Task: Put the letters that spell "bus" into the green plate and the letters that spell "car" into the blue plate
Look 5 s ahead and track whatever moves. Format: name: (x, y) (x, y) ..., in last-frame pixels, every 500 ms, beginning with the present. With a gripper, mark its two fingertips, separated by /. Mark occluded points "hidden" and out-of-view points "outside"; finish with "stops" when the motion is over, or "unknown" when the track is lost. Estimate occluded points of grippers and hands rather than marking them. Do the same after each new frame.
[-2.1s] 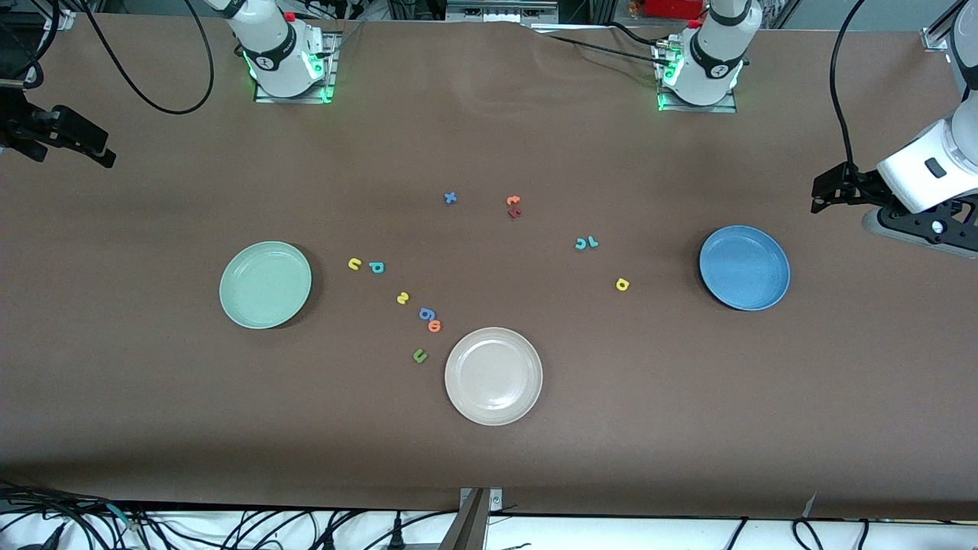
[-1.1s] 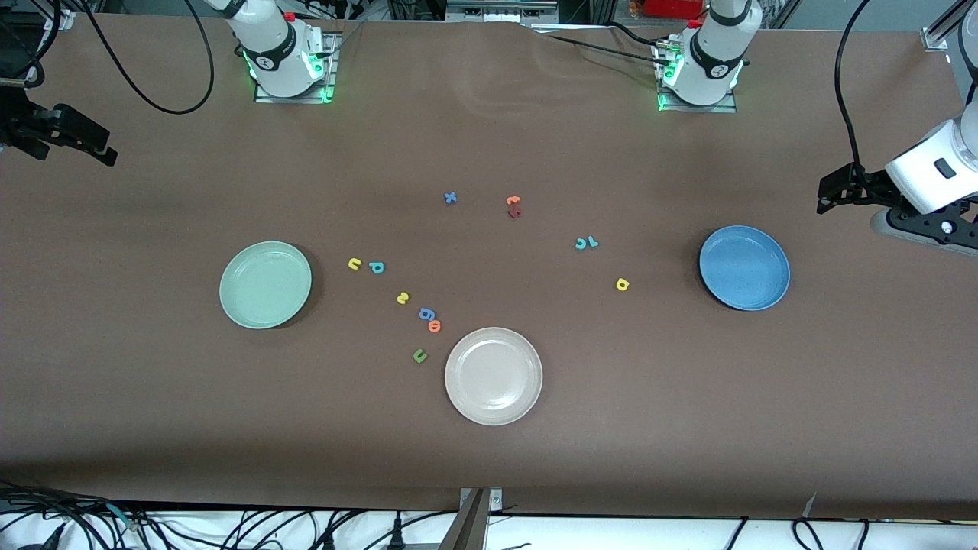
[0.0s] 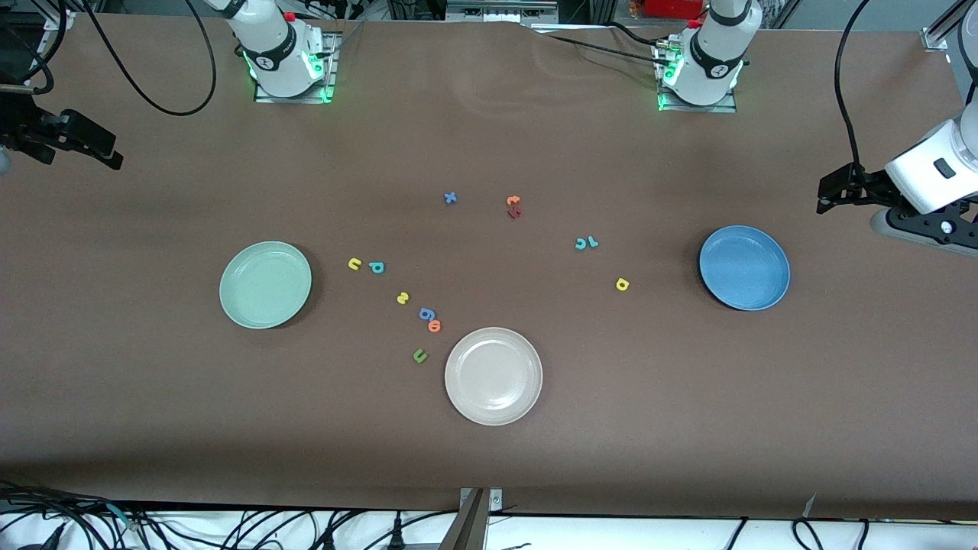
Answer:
robot's right gripper: (55, 159)/(117, 164) (55, 158)/(118, 164) (64, 159)/(127, 163) (65, 159)/(128, 163) (65, 159)/(128, 163) (65, 159)/(128, 163) (65, 159)/(128, 163) (67, 159)/(130, 163) (117, 193)/(174, 195) (191, 224)/(244, 226) (295, 248)/(340, 260)

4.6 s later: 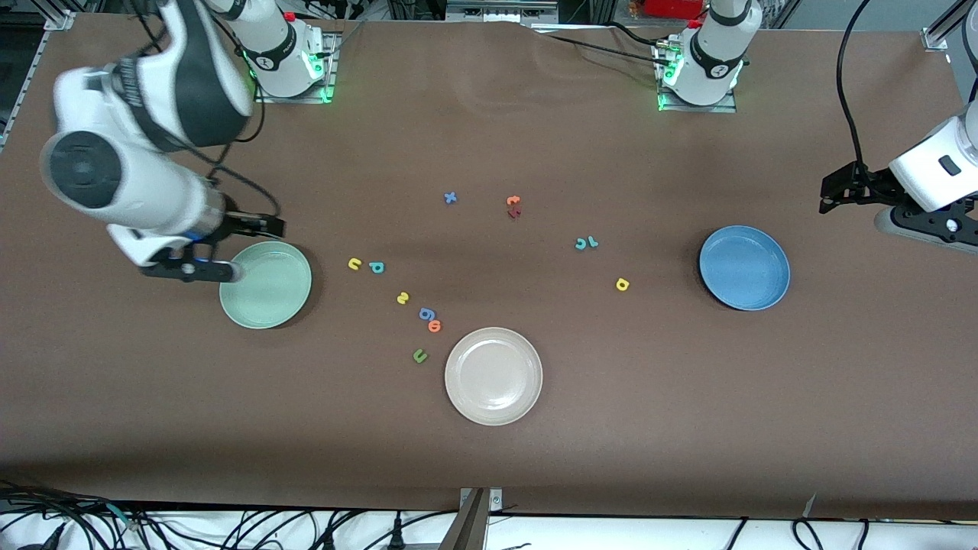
yellow letter s: (403, 298) (403, 298) (403, 298) (403, 298) hidden hidden hidden hidden hidden (275, 275) (275, 275)
robot's left gripper: (824, 207)/(886, 223) (831, 208)/(894, 223) (836, 208)/(901, 223) (807, 218)/(865, 234) (782, 229)/(833, 244) (731, 240)/(778, 250) (657, 264)/(700, 274) (621, 272)/(660, 285) (604, 276)/(637, 294) (607, 276)/(637, 296) (611, 281)/(630, 294)
robot's right gripper: (223, 229)/(275, 233) (314, 251)/(356, 266) (382, 267)/(407, 282) (387, 280)/(405, 291) (392, 293)/(409, 303) (396, 298)/(404, 302) (330, 290)/(339, 294) (266, 275)/(277, 277) (279, 265)/(315, 275) (352, 253)/(383, 276) (360, 259)/(385, 281)

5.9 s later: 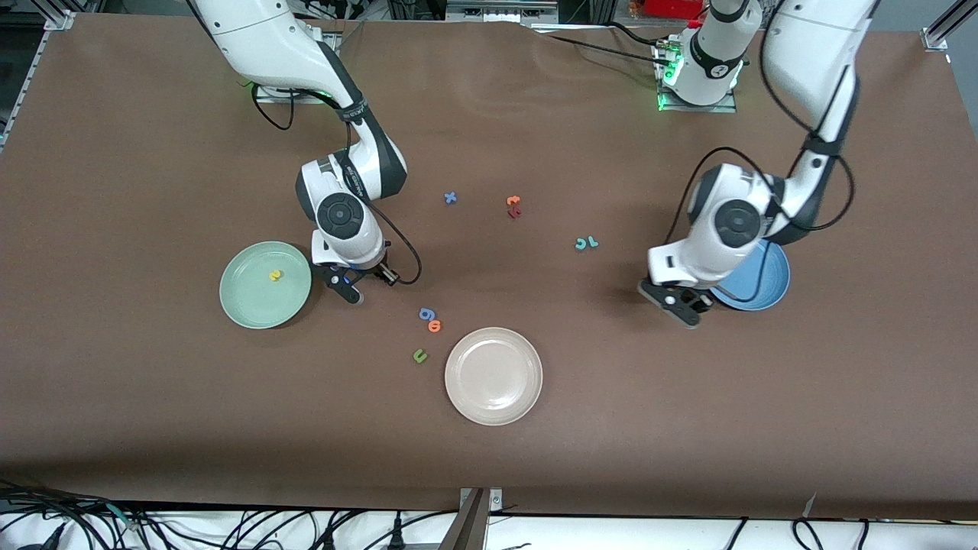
yellow letter u: hidden hidden hidden (355, 263) hidden hidden hidden hidden (284, 289) hidden (287, 287)
robot's left gripper: (665, 294)/(677, 303) (730, 291)/(742, 300) (727, 272)/(739, 279) (719, 269)/(747, 280) (657, 255)/(687, 262) (579, 233)/(610, 231) (565, 234)/(591, 229) (571, 238)/(593, 231) (581, 241)/(599, 236) (591, 240)/(602, 237) (591, 240)/(603, 237)
robot's right gripper: (373, 268)/(382, 275) (331, 268)/(342, 274) (254, 271)/(278, 280) (306, 257)/(341, 276) (337, 262)/(361, 279) (348, 258)/(367, 271) (351, 261)/(364, 271) (347, 264)/(356, 269) (271, 269)/(294, 279) (291, 263)/(330, 279) (239, 233)/(287, 242)

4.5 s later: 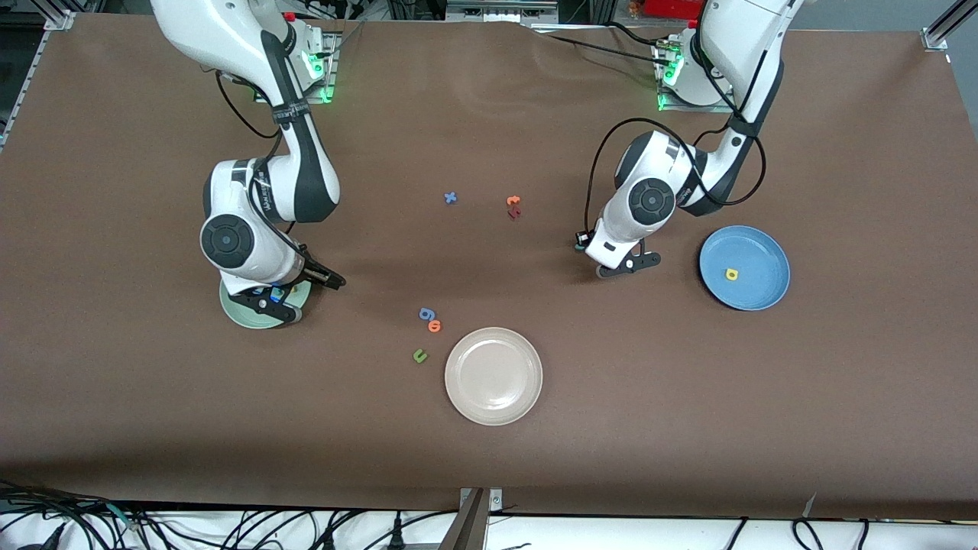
robot's left gripper: (591, 240)/(602, 237) (591, 240)/(603, 237) (589, 241)/(601, 238) (587, 242)/(599, 239) (587, 242)/(598, 239) (604, 247)/(611, 246) (688, 259)/(696, 260) (733, 261)/(741, 263) (729, 263)/(741, 266) (714, 254)/(752, 265) (635, 241)/(674, 246)
robot's right gripper: (291, 265)/(330, 280) (229, 228)/(279, 236) (150, 201)/(207, 205) (143, 214)/(200, 218) (95, 181)/(154, 189) (94, 191)/(153, 199) (110, 191)/(170, 198) stops

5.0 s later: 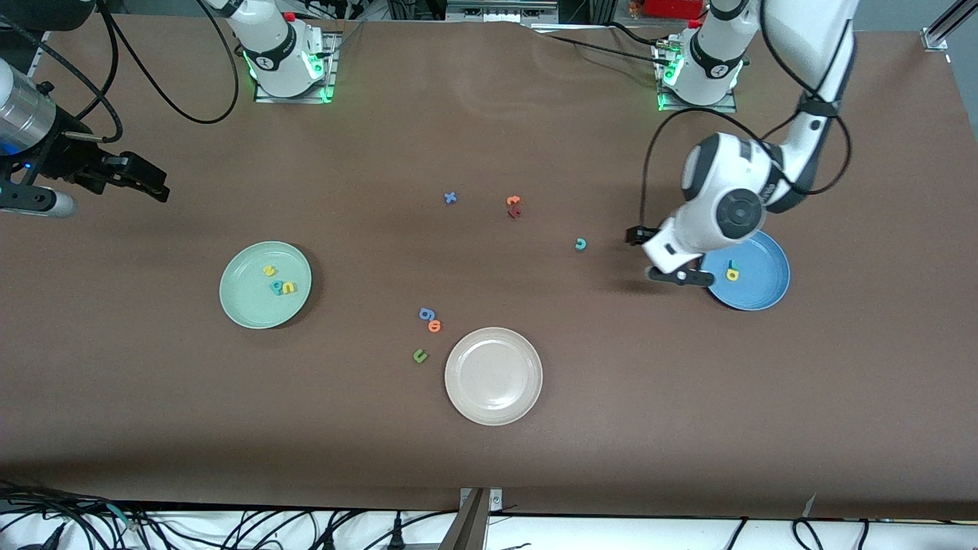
teal letter c: (581, 244) hidden hidden hidden hidden hidden hidden hidden hidden hidden (750, 266)
robot's left gripper: (635, 241)/(674, 246) (577, 247)/(614, 254) (568, 238)/(603, 248) (576, 239)/(603, 249) (579, 243)/(603, 254) (583, 247)/(592, 251) (602, 259)/(611, 263) (686, 279)/(694, 286) (744, 276)/(752, 282) (749, 262)/(763, 273) (759, 267)/(797, 292)

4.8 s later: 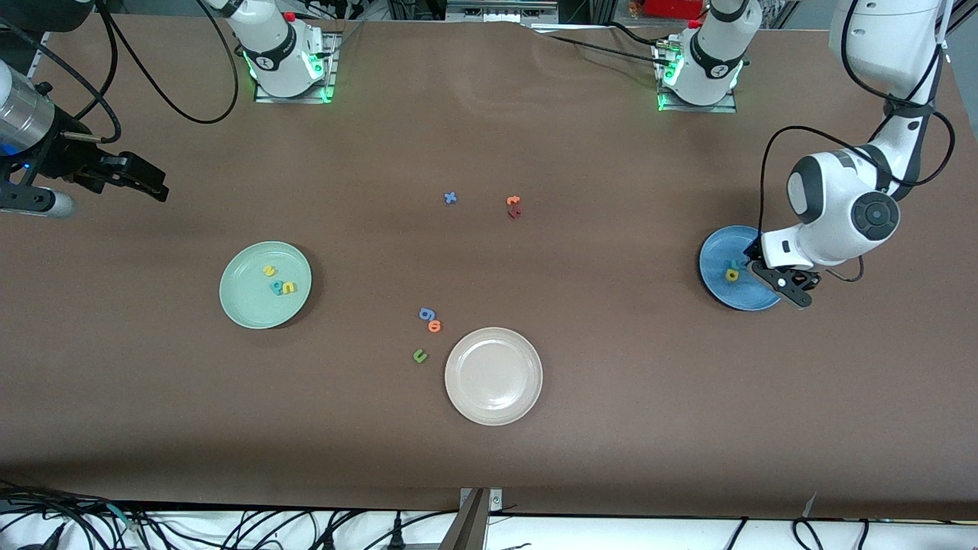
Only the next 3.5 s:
robot's left gripper: (750, 264)/(777, 284) (782, 258)/(825, 284) (843, 259)/(903, 288) (830, 244)/(891, 260) (815, 218)/(871, 212) (801, 205)/(860, 196) (824, 205)/(881, 193) (826, 208)/(881, 195)

